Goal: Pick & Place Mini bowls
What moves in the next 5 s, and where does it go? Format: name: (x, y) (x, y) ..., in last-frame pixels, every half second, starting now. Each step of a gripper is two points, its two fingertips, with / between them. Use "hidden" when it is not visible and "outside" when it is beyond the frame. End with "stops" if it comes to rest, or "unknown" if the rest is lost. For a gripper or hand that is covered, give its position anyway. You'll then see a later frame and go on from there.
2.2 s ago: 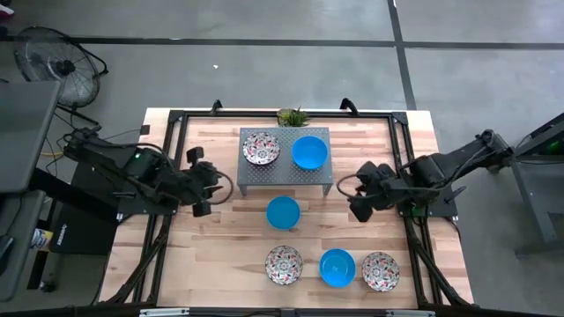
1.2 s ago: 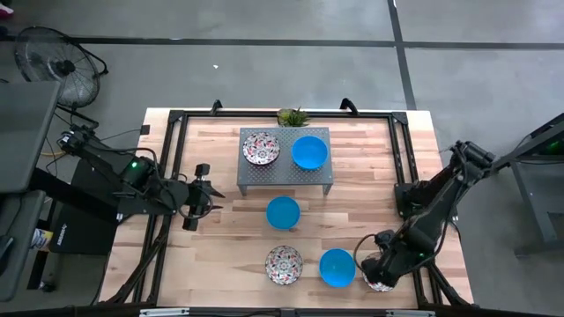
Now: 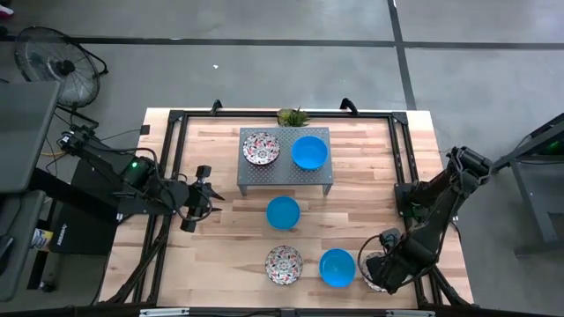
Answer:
robot's right gripper: (392, 271)/(405, 268) (384, 287)/(397, 283) (373, 268)/(387, 266) (362, 259)/(376, 258) (359, 270)/(372, 269) (360, 275)/(373, 274) (360, 280)/(373, 277) (361, 284)/(373, 280) (367, 285)/(377, 281) (369, 284)/(375, 281) (377, 285)/(377, 285)

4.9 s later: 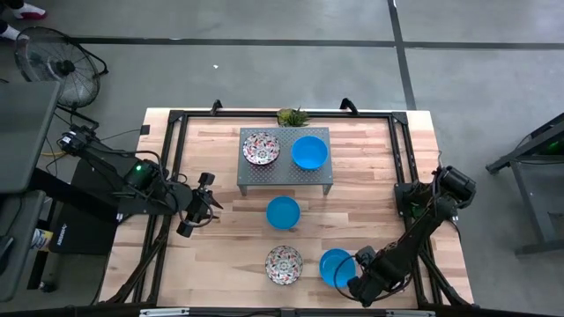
floral patterned bowl: (381, 271) hidden hidden (337, 210) (324, 192) (314, 171) (311, 154) stops
robot's left gripper: (222, 208)/(219, 217) (223, 208)/(219, 217) (226, 209)/(222, 217) (232, 206)/(230, 214) (249, 206)/(247, 215) (267, 179)/(269, 187) (282, 151)/(285, 158) (292, 146)/(297, 153) (288, 140)/(293, 147) (289, 144)/(294, 151) (292, 142)/(296, 150)
robot's right gripper: (376, 285)/(377, 285) (376, 279)/(376, 279) (372, 258)/(372, 258) (344, 227)/(344, 227) (334, 212)/(334, 212) (327, 179)/(327, 179) (325, 161)/(325, 161) stops

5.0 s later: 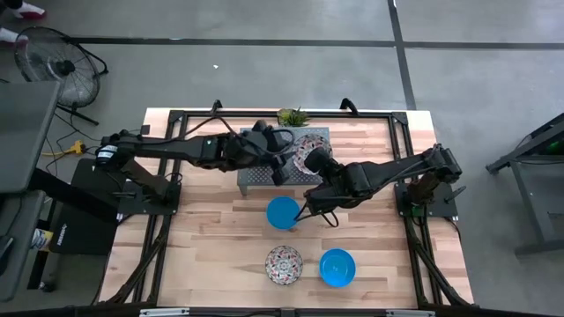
floral patterned bowl: (312, 155) (313, 154) (313, 155) (312, 158) (311, 158) (309, 159) (307, 161) (307, 163) (306, 164) (306, 162) (298, 157)
robot's left gripper: (292, 143)/(296, 150) (295, 143)/(297, 150) (296, 140)/(298, 147) (299, 148)/(302, 154) (301, 147)/(301, 148) (302, 146)/(303, 147) (303, 148)/(303, 148) (303, 147)/(303, 147) (303, 146)/(303, 146) (303, 145)/(303, 145) (296, 138)/(296, 138)
robot's right gripper: (327, 162)/(327, 162) (328, 162)/(328, 162) (327, 161)/(327, 161) (327, 165)/(327, 165) (324, 166)/(324, 165) (322, 166)/(322, 165) (324, 167)/(320, 165) (324, 171)/(321, 167) (326, 181)/(324, 175) (329, 187)/(326, 170) (338, 173)/(342, 155)

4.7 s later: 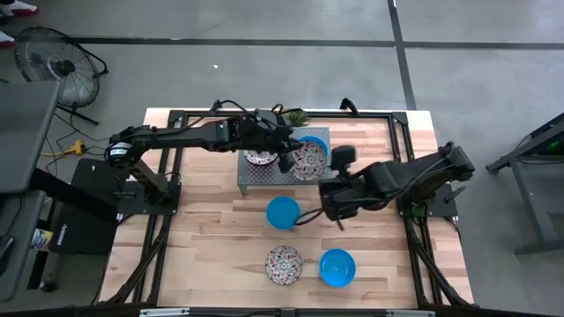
floral patterned bowl: (306, 161) (290, 154) (265, 151) (257, 140) (253, 136) (256, 141) (259, 144) stops
robot's left gripper: (302, 144)/(302, 144) (285, 135)/(285, 136) (264, 134)/(264, 134) (252, 125)/(252, 126) (252, 124)/(252, 124) (252, 127)/(252, 127) (257, 130)/(257, 130) (260, 132)/(260, 132) stops
robot's right gripper: (332, 183)/(331, 165) (343, 171)/(350, 153) (348, 173)/(357, 157) (351, 180)/(361, 166) (349, 184)/(359, 171) (348, 184)/(357, 171) (345, 184)/(355, 171) stops

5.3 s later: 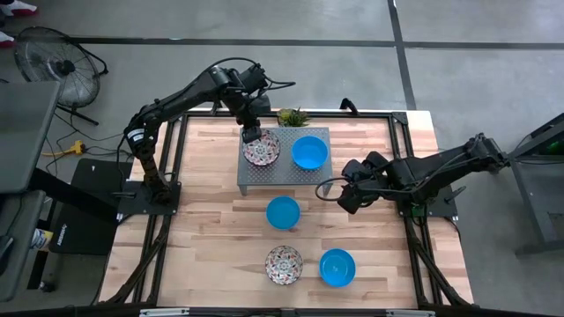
robot's left gripper: (259, 132)/(260, 134) (260, 131)/(260, 135) (260, 129)/(262, 137) (260, 129)/(261, 137) (267, 117)/(267, 127) (282, 141)/(279, 147) (274, 138)/(273, 142) (259, 135)/(260, 139) (253, 134)/(254, 137) (253, 128)/(254, 132) (254, 163)/(255, 167)

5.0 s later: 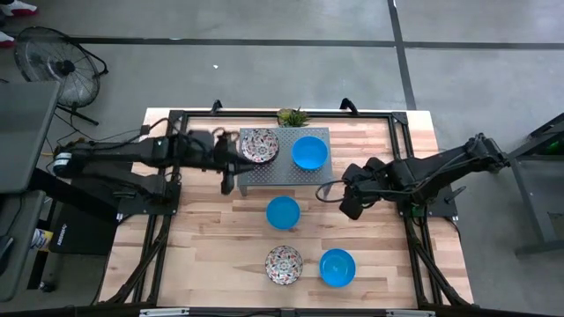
blue bowl: (337, 268) (337, 268) (337, 268) (337, 268) (337, 268) (337, 268) (338, 265) (340, 261) (342, 257) (339, 216) (332, 187)
robot's left gripper: (254, 163)/(255, 167) (237, 194)/(238, 199) (222, 204)/(221, 208) (217, 214)/(216, 219) (217, 216)/(215, 220) (217, 219)/(215, 222) (217, 219)/(215, 223) (217, 219)/(215, 223) (217, 220)/(215, 224) (218, 217)/(217, 221) (219, 214)/(218, 217)
robot's right gripper: (345, 195)/(353, 181) (347, 213)/(358, 201) (348, 241)/(360, 232) (353, 253)/(368, 248) (348, 273)/(363, 269) (348, 275)/(362, 272) (349, 274)/(357, 273) (356, 275)/(356, 275) (357, 254)/(357, 254) (353, 209)/(353, 209) (346, 186)/(346, 186)

